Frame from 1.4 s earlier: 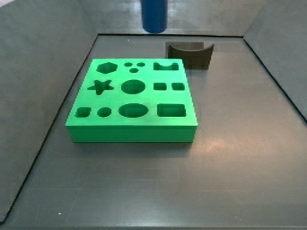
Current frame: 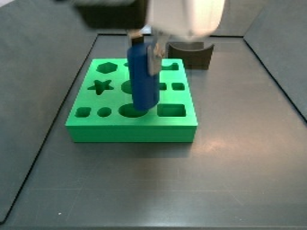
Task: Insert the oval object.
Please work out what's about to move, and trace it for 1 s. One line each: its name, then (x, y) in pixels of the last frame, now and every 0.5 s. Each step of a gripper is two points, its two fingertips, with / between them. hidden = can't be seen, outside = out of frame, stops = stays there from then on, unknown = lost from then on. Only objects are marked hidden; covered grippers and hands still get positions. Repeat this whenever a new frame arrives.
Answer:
blue oval peg: (143, 77) (134, 88) (133, 89)
robot gripper: (154, 72)/(138, 59) (141, 88)/(130, 72) (135, 90)/(132, 73)

